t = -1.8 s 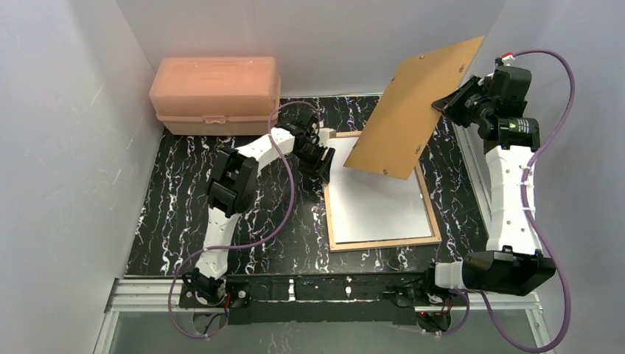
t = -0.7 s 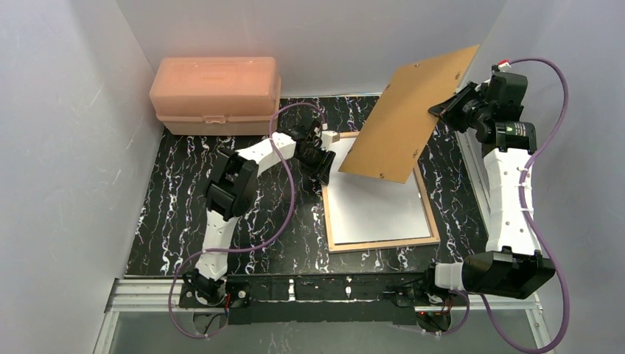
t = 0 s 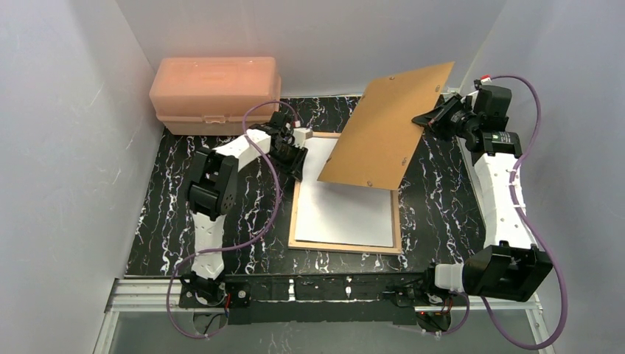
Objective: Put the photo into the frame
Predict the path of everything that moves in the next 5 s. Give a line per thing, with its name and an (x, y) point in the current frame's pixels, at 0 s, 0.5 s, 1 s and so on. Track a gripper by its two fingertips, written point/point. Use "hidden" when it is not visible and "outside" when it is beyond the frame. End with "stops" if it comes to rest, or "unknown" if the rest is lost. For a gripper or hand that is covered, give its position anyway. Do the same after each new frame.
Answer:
brown backing board: (383, 129) (350, 151) (342, 162) (339, 170) (337, 175) (337, 178) (336, 180) (335, 183) stops
robot's left gripper: (296, 178)/(300, 180) (279, 178)/(290, 182) (252, 152)/(274, 158) (248, 164)/(270, 170) (249, 176)/(270, 181) (249, 178)/(270, 183) (249, 177)/(270, 182) (249, 177)/(270, 182) (249, 179)/(270, 184) stops
robot's right gripper: (414, 119)/(414, 119) (383, 136)/(383, 136) (375, 144)/(375, 144) (371, 152)/(371, 153) (368, 158)/(368, 158) (367, 159)/(367, 159) (366, 162)/(366, 162) (366, 165)/(367, 165) (367, 169)/(367, 169) (367, 169)/(367, 169) (364, 171)/(372, 176)

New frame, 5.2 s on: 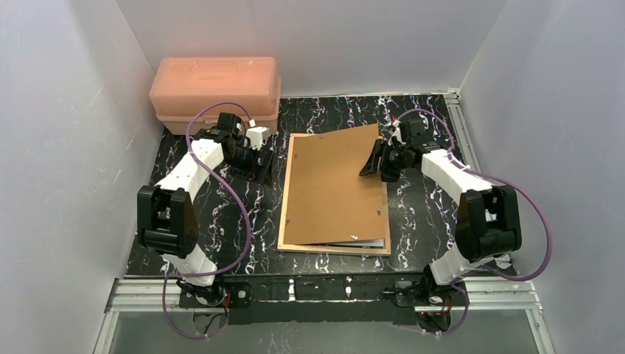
robot's left gripper: (253, 181)/(272, 185) (253, 182)/(272, 186) (254, 183)/(272, 187) (255, 183)/(273, 187) (258, 187)/(273, 191) (272, 203)/(278, 203) (279, 207)/(282, 206) stops
robot's right gripper: (360, 173)/(373, 179) (358, 177)/(381, 181) (354, 181)/(379, 182) (350, 179)/(376, 179) (351, 174)/(364, 175) (317, 211)/(317, 211) (293, 216)/(297, 215) (282, 227)/(289, 225) stops

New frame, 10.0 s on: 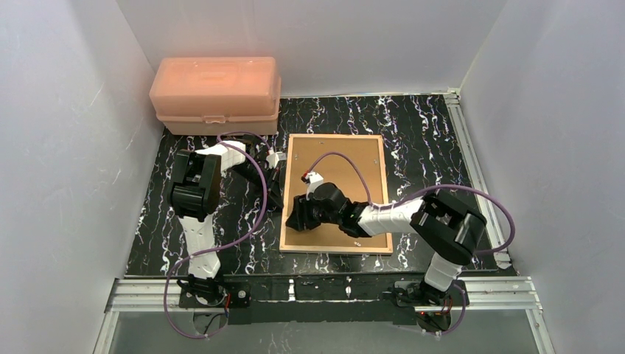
robot's left gripper: (284, 208)/(284, 208) (284, 208)/(284, 208) (284, 208)/(284, 208) (284, 208)/(284, 208) (284, 208)/(284, 208) (282, 181)/(282, 181) (288, 170)/(288, 170) (291, 174)/(291, 174) (298, 199)/(298, 199) (286, 171)/(288, 170) (272, 182)/(275, 182)
robot's right gripper: (286, 223)/(297, 218) (283, 215)/(294, 211) (279, 216)/(289, 213) (278, 218)/(288, 215) (278, 216)/(289, 213) (307, 151)/(322, 151) (295, 150)/(310, 152) (292, 155)/(306, 159) (304, 155)/(318, 160) (295, 119)/(312, 121) (305, 127)/(322, 129)

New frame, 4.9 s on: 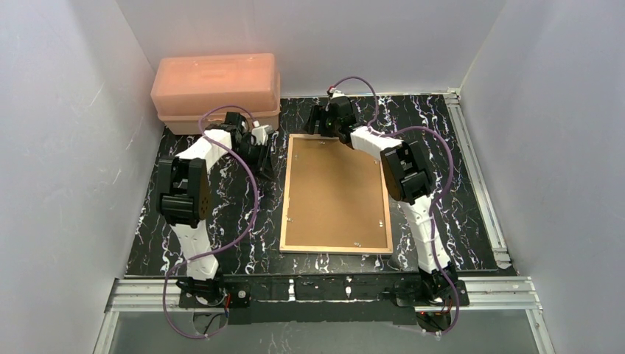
brown backing board: (336, 193) (337, 200) (337, 206) (337, 211) stops
wooden picture frame: (336, 193) (337, 200) (337, 206) (337, 211) stops
robot's left gripper: (272, 180)/(276, 179) (276, 187)/(280, 186) (280, 194)/(285, 193) stops
robot's right gripper: (304, 127)/(322, 129) (307, 135)/(323, 136) (301, 147)/(317, 148) (299, 147)/(314, 150) (289, 173)/(304, 178) (284, 171)/(296, 176) stops

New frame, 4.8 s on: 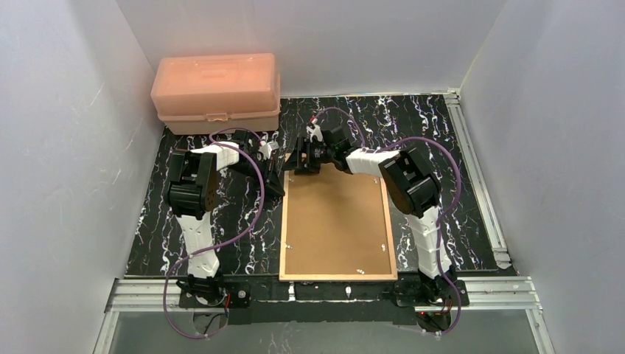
brown backing board: (337, 215) (337, 215) (337, 215) (337, 215) (337, 215) (335, 214) (340, 209) (341, 205) (333, 201) (326, 187) (325, 183)
wooden picture frame: (337, 215) (337, 215) (337, 215) (337, 215) (337, 215) (335, 214) (340, 209) (341, 205) (333, 201) (326, 187) (325, 183)
robot's left gripper: (285, 195)/(285, 195) (285, 195)/(285, 195) (285, 195)/(285, 195) (276, 198)/(276, 198) (272, 228)/(272, 229) (278, 241)/(278, 242) (292, 247)/(292, 247) (307, 249)/(308, 249) (314, 256)/(314, 256) (305, 234)/(307, 237) (260, 193)/(262, 195)
robot's right gripper: (282, 168)/(295, 172) (279, 173)/(291, 176) (279, 173)/(290, 176) (325, 134)/(346, 141) (374, 162)/(397, 174) (360, 152)/(380, 166) (334, 137)/(354, 148) (323, 133)/(343, 141) (293, 136)/(312, 139) (301, 134)/(321, 138) (351, 137)/(376, 145)

